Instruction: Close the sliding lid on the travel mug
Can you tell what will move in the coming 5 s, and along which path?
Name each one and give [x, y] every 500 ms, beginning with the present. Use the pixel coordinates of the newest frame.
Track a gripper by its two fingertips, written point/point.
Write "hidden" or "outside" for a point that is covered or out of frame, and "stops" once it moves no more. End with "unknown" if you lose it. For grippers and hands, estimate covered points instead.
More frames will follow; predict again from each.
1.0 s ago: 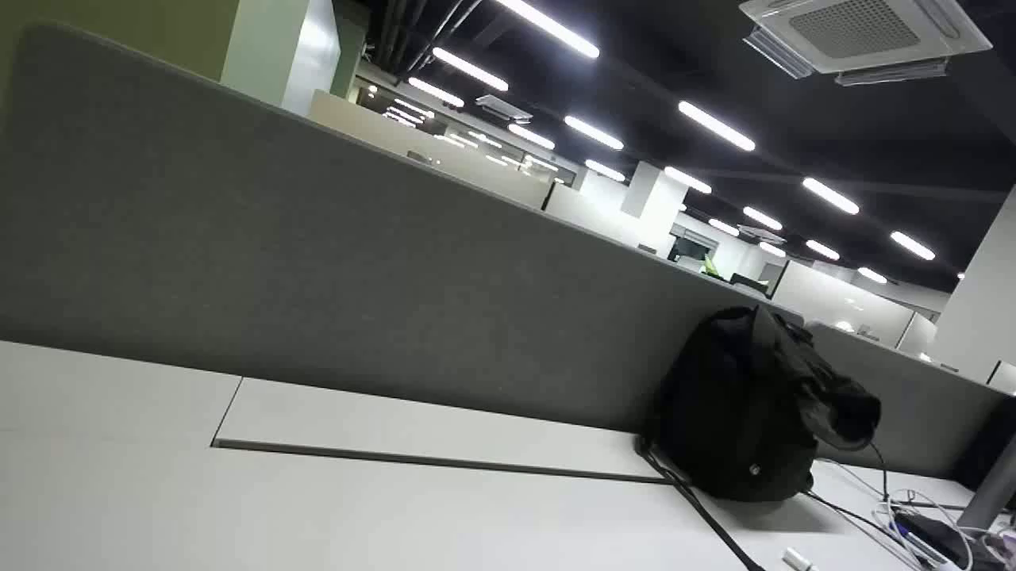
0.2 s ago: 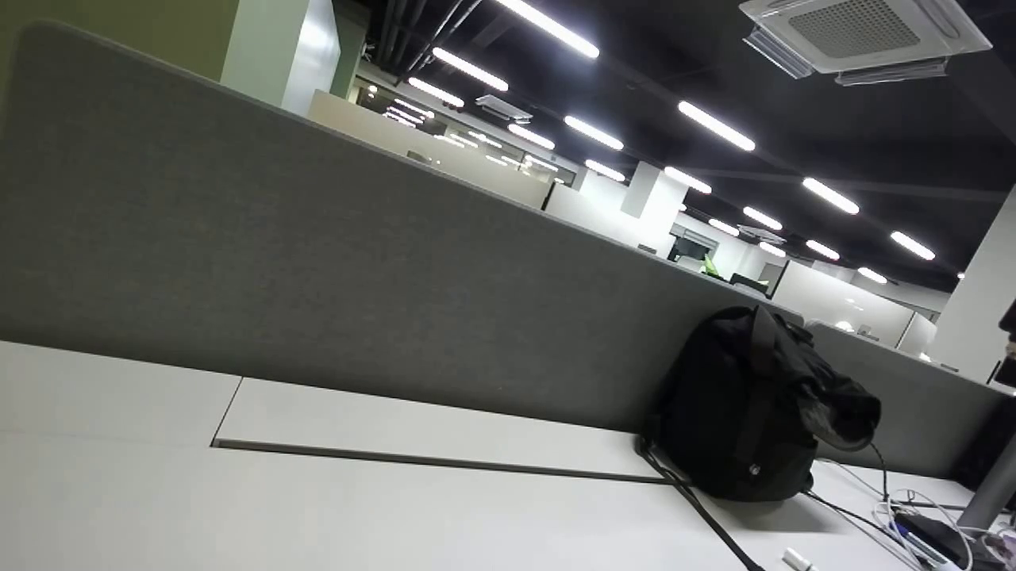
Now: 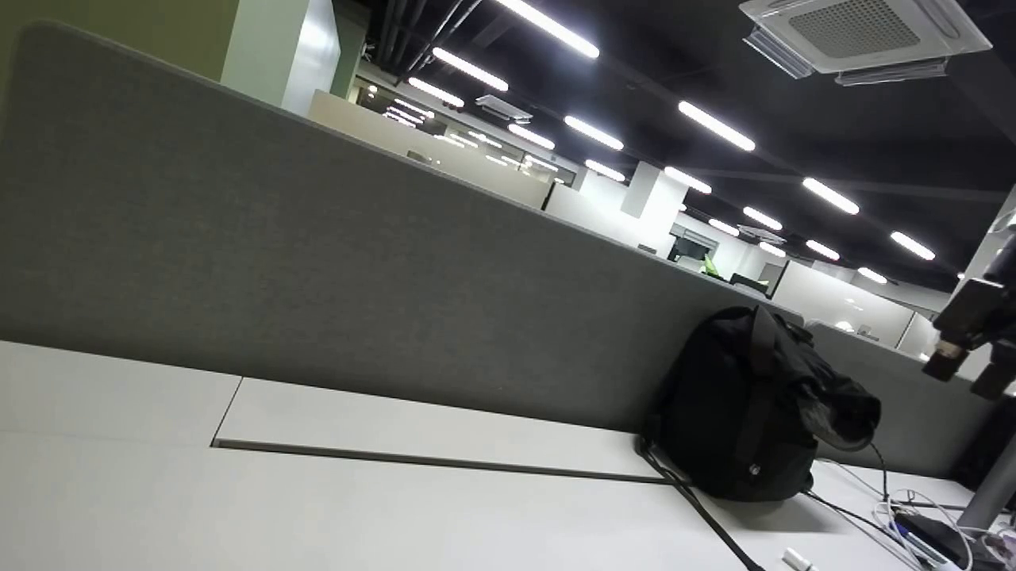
gripper: [978, 395]/[935, 379] [886, 467]/[849, 468] [889, 478]/[850, 481] [894, 525]/[869, 534] outside outside [866, 559]/[866, 559] [859, 568]/[858, 568] outside outside outside

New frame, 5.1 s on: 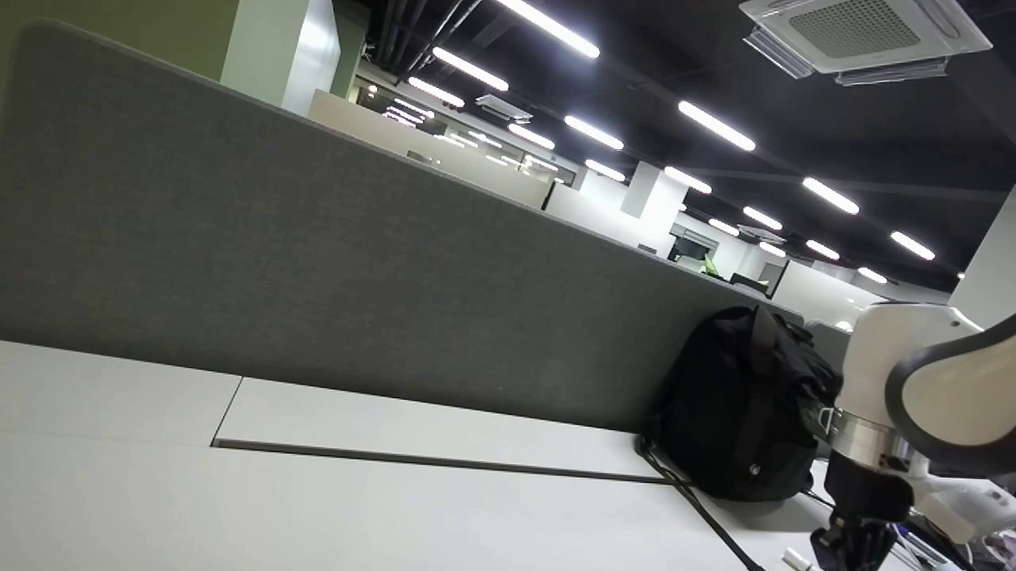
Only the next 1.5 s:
gripper: outside outside [863, 499]/[856, 499] [916, 445]/[890, 440]

